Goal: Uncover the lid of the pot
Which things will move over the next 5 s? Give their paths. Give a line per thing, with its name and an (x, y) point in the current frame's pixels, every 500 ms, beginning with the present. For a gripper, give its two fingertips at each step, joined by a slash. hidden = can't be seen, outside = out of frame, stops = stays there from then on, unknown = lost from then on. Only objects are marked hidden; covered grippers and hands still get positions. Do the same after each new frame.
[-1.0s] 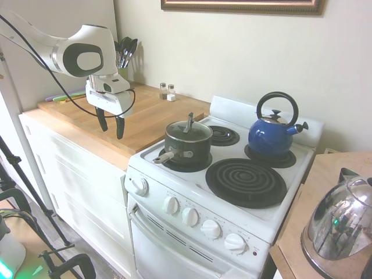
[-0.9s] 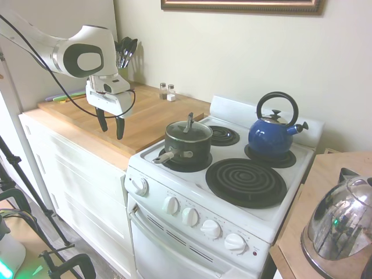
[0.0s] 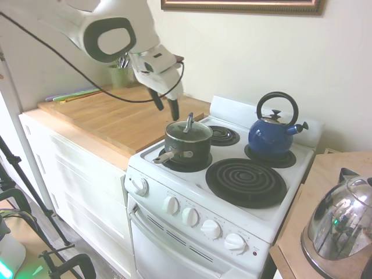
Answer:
glass pot lid with metal handle: (189, 130) (189, 130) (189, 130) (190, 130) (189, 127) (164, 110) (140, 93) (137, 96) (143, 106) (148, 117) (148, 117)
robot gripper: (161, 110)/(176, 120) (181, 116)/(200, 123) (186, 116)/(201, 121) (188, 119)/(197, 122) (188, 119)/(193, 121) (164, 102)/(168, 104) (139, 85)/(143, 87) (136, 88)/(140, 90) (141, 99)/(145, 100) (146, 109)/(150, 111) (146, 110)/(150, 111)

